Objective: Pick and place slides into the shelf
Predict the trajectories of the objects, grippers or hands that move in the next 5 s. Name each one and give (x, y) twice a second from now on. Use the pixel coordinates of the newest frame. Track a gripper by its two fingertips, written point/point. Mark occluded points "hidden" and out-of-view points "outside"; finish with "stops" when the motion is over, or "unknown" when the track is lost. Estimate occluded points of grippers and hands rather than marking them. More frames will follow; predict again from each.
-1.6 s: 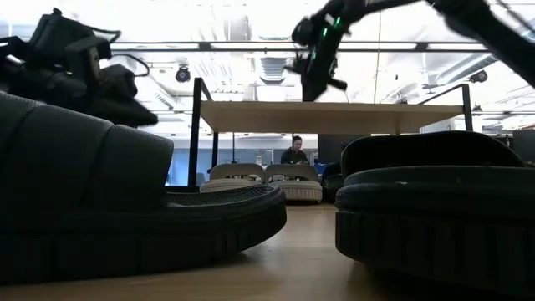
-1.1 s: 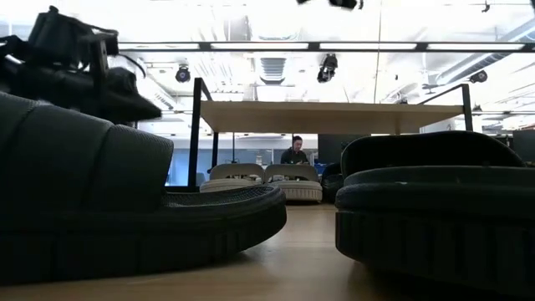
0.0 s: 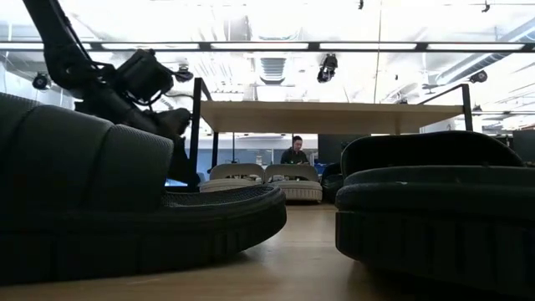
black slide sandal: (443, 205) (443, 205) (443, 205) (443, 205) (443, 205) (443, 205) (443, 205) (443, 205) (443, 198) (435, 173) (394, 107)
robot's left gripper: (202, 183)/(203, 182) (209, 183)/(210, 182) (188, 128)/(187, 126) (146, 51)/(146, 49) (127, 49)/(126, 47) (124, 59)/(123, 57) (126, 60)/(125, 58) (126, 61)/(125, 59) (126, 61)/(125, 59) (126, 61)/(125, 60) (128, 69)/(127, 67)
robot's right gripper: outside (435, 7)/(435, 7) outside outside outside outside (454, 102)/(463, 97) (389, 100)/(391, 91) (398, 148)/(396, 128) (402, 185)/(401, 170) (342, 84)/(342, 83)

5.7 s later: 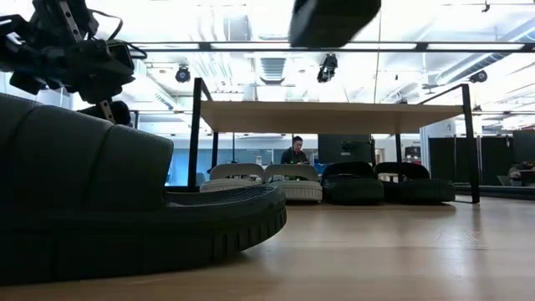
black slide sandal: (336, 15) (358, 54) (351, 81) (355, 86) (356, 88) stops
robot's left gripper: (130, 76)/(129, 74) (132, 78)/(131, 76) (137, 82)/(136, 80) (141, 94)/(140, 93) (141, 95)/(140, 93) (142, 93)/(142, 91) outside outside (80, 6)/outside outside outside/(75, 85)
robot's right gripper: (311, 20)/(311, 20) (322, 71)/(322, 71) (326, 98)/(326, 97) (330, 109)/(329, 106) (338, 94)/(336, 89) (362, 80)/(357, 79) outside outside outside outside outside

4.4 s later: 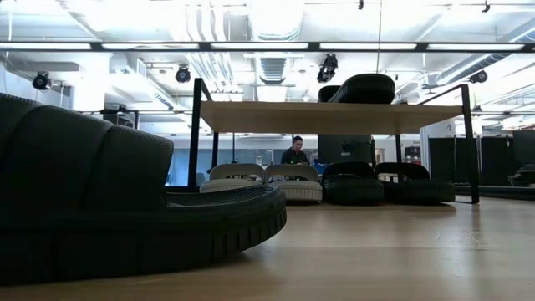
black slide sandal: (121, 194) (121, 193) (133, 191) (174, 90) (228, 17) (287, 50) (293, 78) (296, 85) (301, 87) stops
robot's left gripper: outside outside/(41, 24) (132, 186)/(160, 152) (223, 25)/(223, 25) (231, 2)/(231, 2) (286, 42)/(286, 42) (280, 53)/(281, 49) (284, 70)/(286, 57) (297, 76)/(301, 58) (298, 46)/(309, 25) (256, 51)/(269, 39)
robot's right gripper: outside outside outside outside outside/(504, 15) outside outside outside outside (333, 21)/(333, 21) (338, 14)/(338, 14)

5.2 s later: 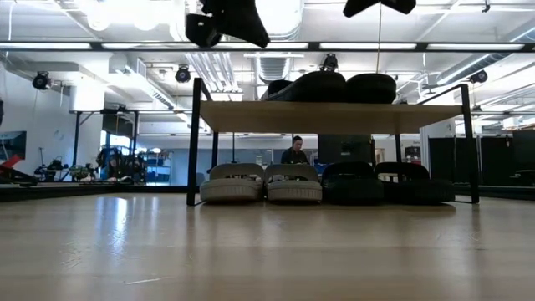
black slide sandal: (359, 90) (359, 90) (360, 91) (362, 92) (364, 93) (364, 93) (364, 93) (383, 92) (385, 92) (377, 92) (369, 91)
robot's left gripper: (263, 43)/(264, 41) (246, 80)/(246, 80) (252, 96)/(252, 96) (266, 108)/(266, 108) (265, 104)/(265, 104) (255, 89)/(255, 89) (259, 110)/(259, 110) (275, 109)/(275, 109) (264, 106)/(264, 106) (255, 107)/(255, 107) (255, 109)/(255, 109)
robot's right gripper: (345, 17)/(345, 17) (356, 13)/(356, 13) (361, 6)/(361, 6) (369, 9)/(369, 10) (404, 37)/(404, 37) (406, 50)/(406, 50) (398, 75)/(398, 75) (401, 82)/(401, 82) (407, 100)/(407, 100) (389, 110)/(389, 110) (394, 106)/(394, 106)

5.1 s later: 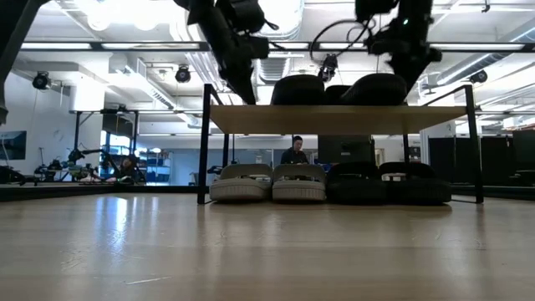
robot's left gripper: (252, 106)/(252, 106) (240, 78)/(240, 78) (232, 76)/(232, 76) (248, 17)/(248, 17) (246, 19)/(246, 19) (236, 25)/(236, 25) (215, 64)/(215, 64) (194, 104)/(194, 104) (184, 119)/(184, 119) (181, 122)/(181, 122) (186, 116)/(186, 116)
robot's right gripper: (401, 100)/(401, 100) (453, 85)/(453, 85) (494, 87)/(494, 87) outside (491, 97)/(491, 97) (502, 117)/(502, 117) (454, 169)/(454, 169) (412, 187)/(412, 187) (392, 200)/(392, 200) (404, 205)/(404, 205) (397, 189)/(397, 189)

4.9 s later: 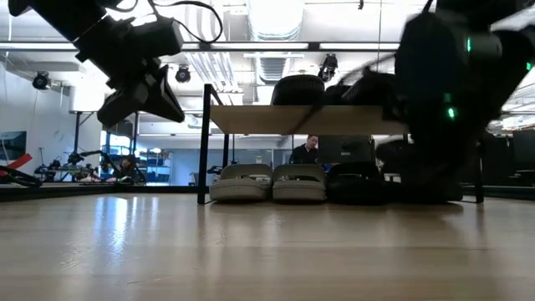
robot's left gripper: (184, 119)/(184, 119) (223, 77)/(223, 77) outside outside outside outside (200, 40)/(200, 40) (184, 110)/(184, 110) stops
robot's right gripper: (408, 200)/(408, 200) (391, 56)/(391, 56) outside outside outside outside (366, 120)/(366, 120) (335, 177)/(335, 177) (331, 173)/(331, 173) (388, 170)/(388, 170) (367, 205)/(367, 205)

